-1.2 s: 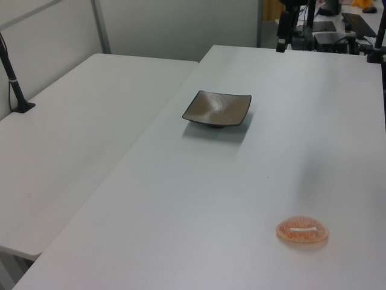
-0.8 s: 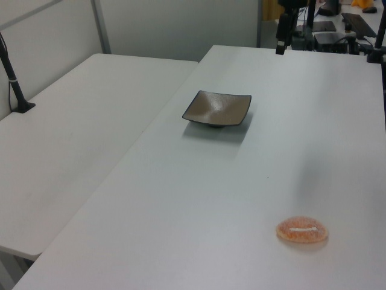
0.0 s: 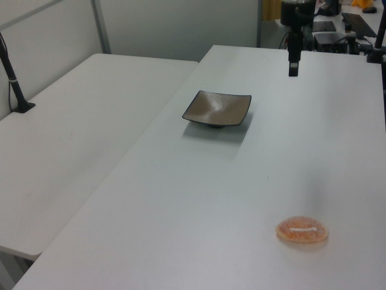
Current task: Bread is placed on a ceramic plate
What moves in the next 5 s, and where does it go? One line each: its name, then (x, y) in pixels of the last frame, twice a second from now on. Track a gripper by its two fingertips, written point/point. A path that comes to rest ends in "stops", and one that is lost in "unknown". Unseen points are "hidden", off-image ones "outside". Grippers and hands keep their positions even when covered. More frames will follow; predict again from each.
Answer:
oval bread roll: (302, 230) (302, 230) (302, 230) (302, 230) (302, 230) (302, 230) (302, 230) (296, 224) (291, 193) (291, 139) (290, 89)
gripper: (295, 66)/(294, 77) (303, 95)/(313, 109) (316, 136)/(328, 156) (306, 178)/(316, 200) (302, 203)/(309, 227) (301, 217)/(307, 243) (303, 225)/(308, 250) (301, 233)/(303, 244) (290, 203)/(291, 210) (294, 145)/(293, 150) (291, 93)/(290, 97)

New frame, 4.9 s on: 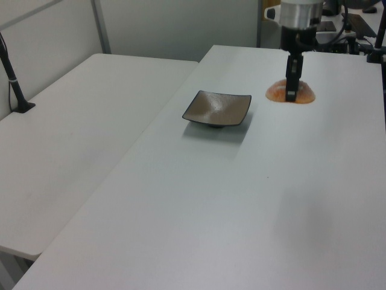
oval bread roll: (291, 92) (285, 75) (253, 73) (231, 84) (219, 97) (216, 105) (215, 111) stops
gripper: (292, 99)/(291, 103) (288, 81)/(288, 84) (254, 77)/(253, 80) (232, 86)/(231, 91) (220, 99)/(219, 104) (217, 107)/(215, 115) (218, 102)/(216, 116) (219, 76)/(216, 90) (254, 37)/(249, 47) (302, 17)/(295, 25) (311, 28)/(305, 36)

